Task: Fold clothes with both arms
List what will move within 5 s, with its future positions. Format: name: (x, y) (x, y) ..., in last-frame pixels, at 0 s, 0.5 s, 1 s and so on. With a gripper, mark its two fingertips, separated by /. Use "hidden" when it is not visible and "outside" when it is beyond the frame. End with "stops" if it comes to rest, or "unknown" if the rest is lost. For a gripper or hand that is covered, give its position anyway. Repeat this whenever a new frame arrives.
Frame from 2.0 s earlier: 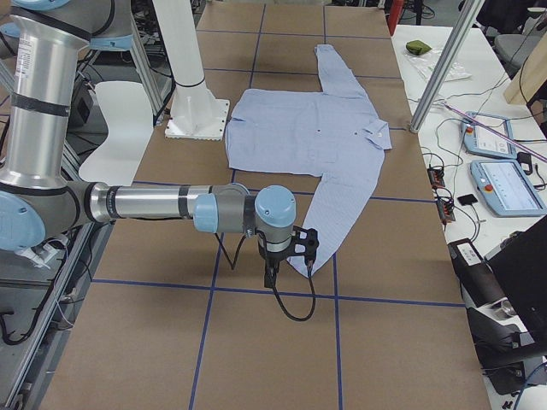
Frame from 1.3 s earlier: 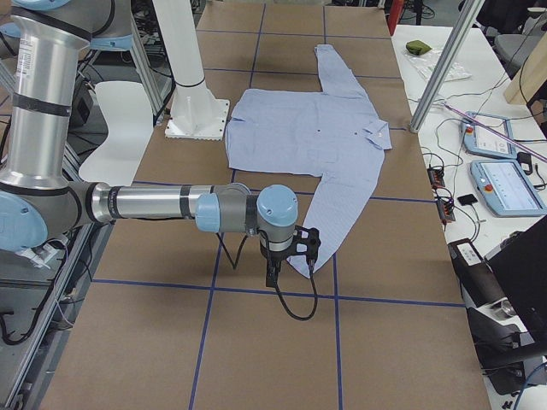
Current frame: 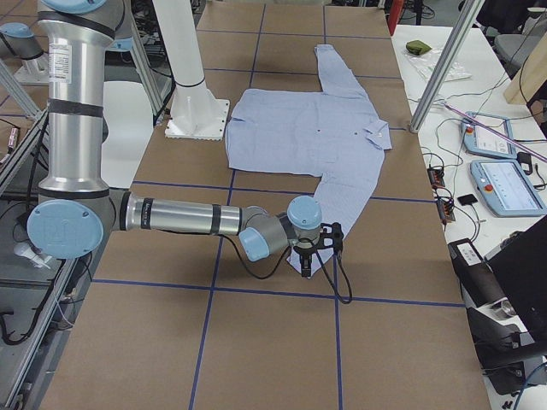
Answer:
robot's right gripper: (305, 244)/(306, 270) (299, 238)/(298, 263) (295, 245)/(294, 269) (293, 252)/(292, 272) (294, 253)/(292, 270) (293, 254)/(292, 269) (292, 257)/(291, 270) (291, 259)/(290, 268) (291, 262)/(290, 266) (293, 260)/(293, 260) (302, 239)/(302, 239)

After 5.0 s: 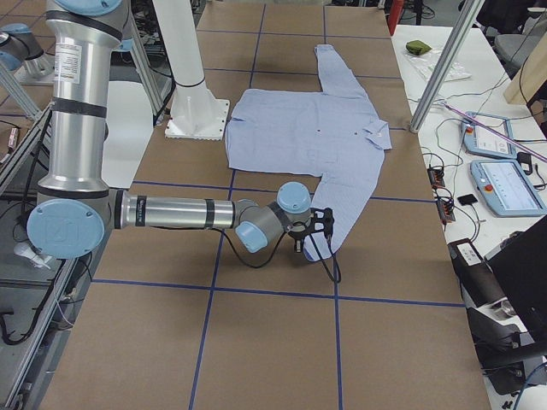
light blue shirt: (316, 141) (316, 139) (315, 137) (314, 133) (312, 130) stops
robot's left gripper: outside outside outside outside outside outside outside outside outside (321, 13)/(321, 19) (320, 31)/(322, 36)
robot's right gripper: (301, 241)/(301, 241) (315, 205)/(315, 205) (331, 157)/(331, 157) (337, 108)/(337, 108) (340, 87)/(340, 87) (337, 85)/(337, 85) (332, 90)/(332, 90) (332, 93)/(332, 93) (330, 83)/(333, 92) (330, 76)/(333, 90) (327, 92)/(331, 106)

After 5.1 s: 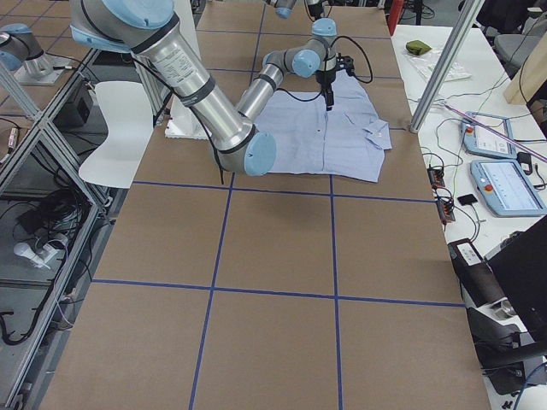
robot's left gripper: (320, 33)/(322, 38) (322, 38)/(325, 44) (323, 41)/(326, 46) (321, 46)/(323, 49) (321, 47)/(323, 50) (321, 47)/(323, 49) (321, 46)/(322, 48) (321, 47)/(322, 48) (322, 46)/(322, 46) (329, 43)/(329, 43) (344, 45)/(344, 45)
robot's right gripper: (325, 96)/(329, 110) (317, 116)/(323, 131) (313, 126)/(319, 141) (312, 127)/(318, 142) (312, 126)/(318, 141) (311, 125)/(317, 141) (311, 125)/(317, 141) (311, 125)/(317, 141) (311, 126)/(317, 141) (310, 132)/(315, 148) (304, 151)/(309, 168)

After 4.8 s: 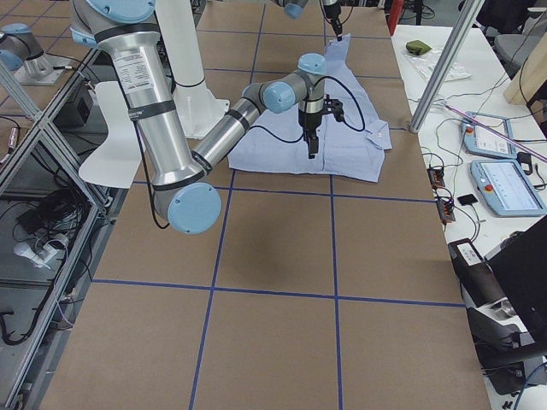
robot's left gripper: (339, 42)/(339, 42) (346, 54)/(346, 54) (347, 70)/(347, 70) (346, 79)/(346, 79) (337, 103)/(337, 103) (317, 134)/(317, 134) (306, 137)/(310, 139) (307, 124)/(312, 127) (300, 91)/(301, 97) (290, 73)/(290, 79) (286, 69)/(286, 73)
robot's right gripper: (306, 143)/(311, 159) (300, 166)/(306, 184) (296, 178)/(303, 198) (295, 179)/(302, 200) (295, 181)/(302, 201) (296, 181)/(302, 202) (296, 180)/(302, 201) (298, 169)/(303, 190) (290, 157)/(291, 177) (277, 152)/(276, 171) (261, 149)/(259, 167)

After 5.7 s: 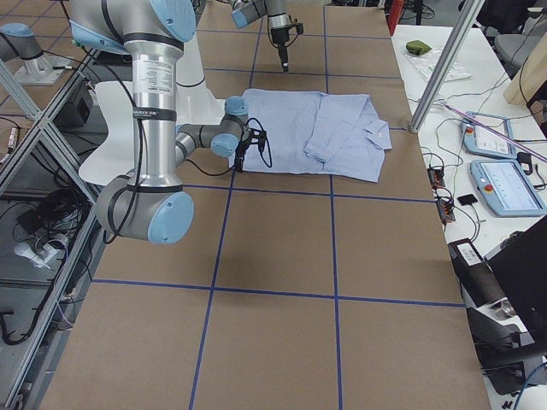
robot's left gripper: (284, 69)/(286, 73) (284, 69)/(286, 73) (284, 70)/(286, 74) (285, 70)/(286, 74) (285, 70)/(286, 74) (285, 71)/(287, 76) (284, 74)/(285, 79) (267, 81)/(268, 89) (258, 85)/(258, 93) stops
robot's right gripper: (243, 154)/(241, 171) (240, 158)/(237, 174) (237, 161)/(235, 174) (236, 164)/(235, 171) (236, 165)/(235, 171) (235, 167)/(235, 167) (237, 160)/(237, 160) (238, 152)/(238, 152) (239, 150)/(239, 150) stops

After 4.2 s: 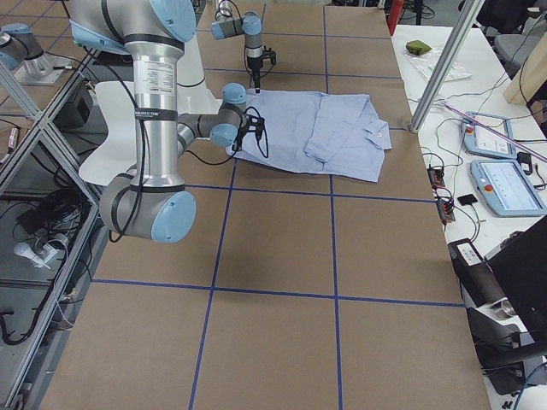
light blue shirt: (309, 133) (309, 133) (309, 133) (310, 133) (310, 133) (311, 132) (312, 131) (315, 131) (317, 131) stops
robot's left gripper: (256, 86)/(257, 94) (256, 87)/(257, 94) (256, 88)/(257, 94) (257, 89)/(257, 94) (257, 91)/(257, 93) (258, 91)/(258, 91) (256, 82)/(256, 82) (259, 79)/(259, 79) (264, 79)/(264, 79) stops
robot's right gripper: (239, 149)/(239, 149) (240, 149)/(240, 149) (240, 149)/(240, 149) (241, 149)/(241, 149) (241, 149)/(241, 149) (242, 149)/(242, 149) (244, 140)/(244, 140) (247, 140)/(247, 140) (251, 144)/(251, 144) (253, 146)/(253, 146) (257, 144)/(257, 144)

